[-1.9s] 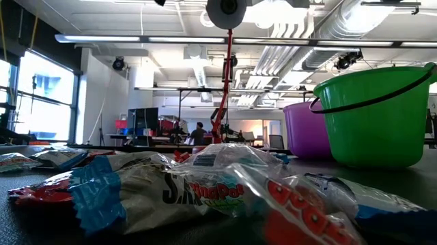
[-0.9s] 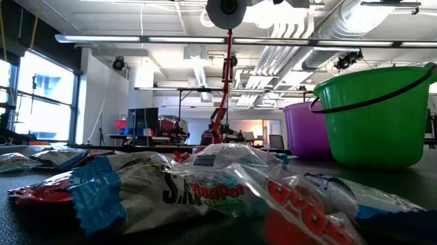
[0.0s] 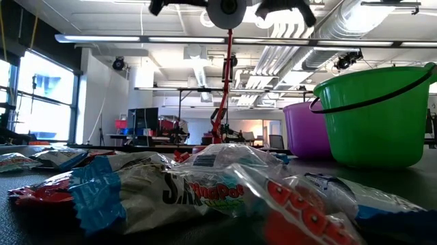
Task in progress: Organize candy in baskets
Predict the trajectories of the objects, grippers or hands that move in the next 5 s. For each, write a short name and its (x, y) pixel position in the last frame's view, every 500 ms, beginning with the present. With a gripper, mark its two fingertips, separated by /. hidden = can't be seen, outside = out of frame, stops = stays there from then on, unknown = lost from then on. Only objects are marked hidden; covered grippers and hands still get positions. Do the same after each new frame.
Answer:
pink and white candy: hidden (314, 65) (322, 70) (328, 77) hidden hidden hidden hidden hidden hidden hidden
orange and white candy: (60, 149) (60, 149) (60, 149) (60, 149) (60, 149) (60, 149) (60, 149) (60, 149) (60, 149) (95, 133) (131, 116)
left gripper: (208, 4)/(205, 1) (175, 24)/(182, 19) (162, 33)/(172, 30) (151, 44)/(162, 40) (152, 47)/(161, 42) (89, 95)/(97, 92) (51, 127)/(59, 129) (54, 138)/(62, 140) (58, 150)/(65, 150) (93, 133)/(100, 133) (129, 115)/(134, 115)
right gripper: (256, 14)/(262, 18) (296, 58)/(302, 58) (312, 73)/(318, 70) (316, 81)/(322, 78) (311, 92)/(320, 91) (301, 84)/(309, 88) (297, 68)/(305, 76) (300, 64)/(308, 71) (302, 60)/(311, 67) (286, 52)/(294, 60) (269, 44)/(277, 53)

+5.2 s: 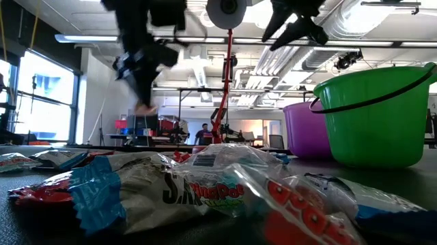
orange and white candy: (145, 110) (198, 42) (222, 13) (225, 10) (226, 10) (228, 10) (231, 10) (283, 48) (324, 78) hidden hidden
left gripper: (143, 108)/(148, 108) (197, 42)/(201, 39) (221, 13)/(224, 9) (225, 7)/(228, 4) (225, 6)/(229, 3) (224, 8)/(229, 3) (223, 10)/(229, 3) (215, 20)/(221, 14) (203, 33)/(210, 27) (179, 55)/(186, 50) (161, 75)/(166, 69)
right gripper: (263, 41)/(270, 50) (243, 13)/(249, 19) (234, 2)/(238, 7) (231, 2)/(235, 7) (230, 2)/(234, 6) (230, 2)/(234, 6) (231, 2)/(234, 5) (281, 43)/(285, 44) (321, 76)/(326, 75) (319, 79)/(328, 79) (325, 80)/(333, 80)

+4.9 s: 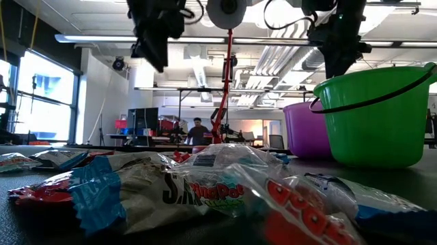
blue and white candy packet: hidden hidden hidden hidden hidden hidden hidden (233, 43) (229, 33) (231, 25) (233, 17)
left gripper: (161, 72)/(167, 66) (161, 84)/(165, 79) (161, 103)/(166, 98) (162, 129)/(169, 125) (165, 155)/(173, 151) (174, 156)/(180, 153) (199, 107)/(204, 104) (227, 48)/(232, 44) (225, 37)/(230, 33) (230, 28)/(234, 23) (234, 18)/(238, 13)
right gripper: (328, 82)/(335, 81) (315, 74)/(323, 76) (309, 65)/(318, 70) (315, 54)/(323, 61) (317, 52)/(325, 60) (308, 49)/(316, 58) (294, 50)/(303, 56) (281, 52)/(289, 55) (276, 56)/(283, 58) (262, 35)/(269, 39) (248, 13)/(254, 20)

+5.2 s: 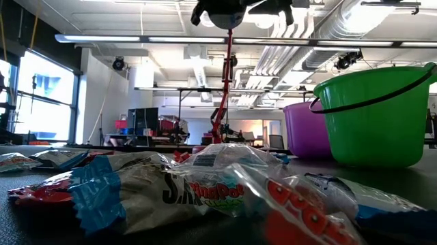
blue and white candy packet: (234, 14) (234, 15) (234, 15) (230, 6) (230, 3) (231, 3) (231, 2) (231, 3) (232, 4) (269, 19) (337, 41)
left gripper: (236, 14)/(240, 10) (236, 15)/(240, 11) (236, 15)/(240, 11) (230, 5)/(234, 2) (226, 2)/(230, 0) (226, 1)/(230, 0) (226, 1)/(230, 0) outside outside (202, 4)/(202, 0) (196, 7)/(196, 2)
right gripper: (242, 5)/(248, 13) (243, 7)/(248, 16) (244, 7)/(250, 18) (242, 0)/(251, 7) (237, 1)/(242, 5) (236, 0)/(240, 3) (235, 0)/(239, 3) (235, 1)/(239, 4) (234, 2)/(238, 5) (264, 17)/(269, 19) (320, 40)/(329, 39)

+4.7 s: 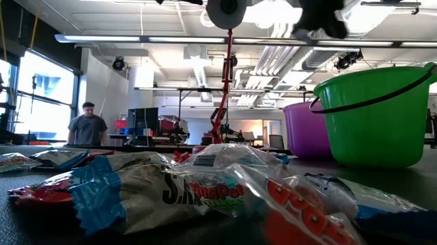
blue and white candy packet: (306, 34) (358, 46) hidden hidden hidden hidden hidden hidden hidden hidden hidden
dark red candy packet: (94, 157) (94, 157) (94, 157) (95, 157) (96, 158) (96, 158) (100, 157) (114, 145) (169, 95) (204, 40) (213, 17)
left gripper: (202, 4)/(202, 0) (193, 9)/(191, 4) (145, 42)/(152, 32) (122, 81)/(132, 74) (98, 120)/(112, 115) (74, 159)/(92, 157) (90, 158)/(101, 156) (112, 146)/(118, 144) (163, 97)/(168, 93) (201, 41)/(205, 37) (212, 16)/(215, 12)
right gripper: (294, 33)/(300, 31) (338, 46)/(348, 44) (339, 31)/(351, 46) (333, 33)/(343, 51) (327, 36)/(335, 55) (320, 38)/(327, 59) (313, 33)/(321, 56) (304, 32)/(313, 54) (281, 36)/(291, 54) (237, 0)/(238, 15) (225, 0)/(228, 11)

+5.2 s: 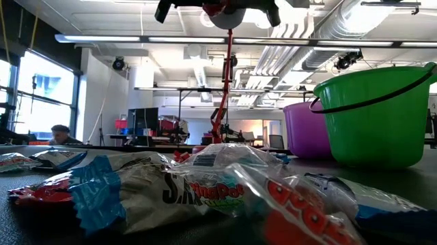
dark red candy packet: (217, 8) (217, 6) (223, 10) (271, 24) hidden hidden hidden hidden hidden hidden hidden
bright red candy packet: (190, 158) (190, 158) (190, 158) (190, 158) (190, 158) (190, 158) (190, 158) (190, 158) (191, 157) (198, 150) (209, 133)
left gripper: (216, 6)/(219, 2) (214, 4)/(218, 1) (203, 15)/(208, 7) (188, 20)/(192, 10) (180, 29)/(185, 19) (173, 34)/(178, 25) (171, 75)/(179, 69) (181, 130)/(191, 127) (192, 156)/(202, 152) (196, 147)/(204, 144) (200, 130)/(208, 127)
right gripper: (221, 0)/(224, 10) (218, 1)/(221, 8) (221, 5)/(224, 10) (264, 24)/(268, 27) outside outside outside outside outside outside outside

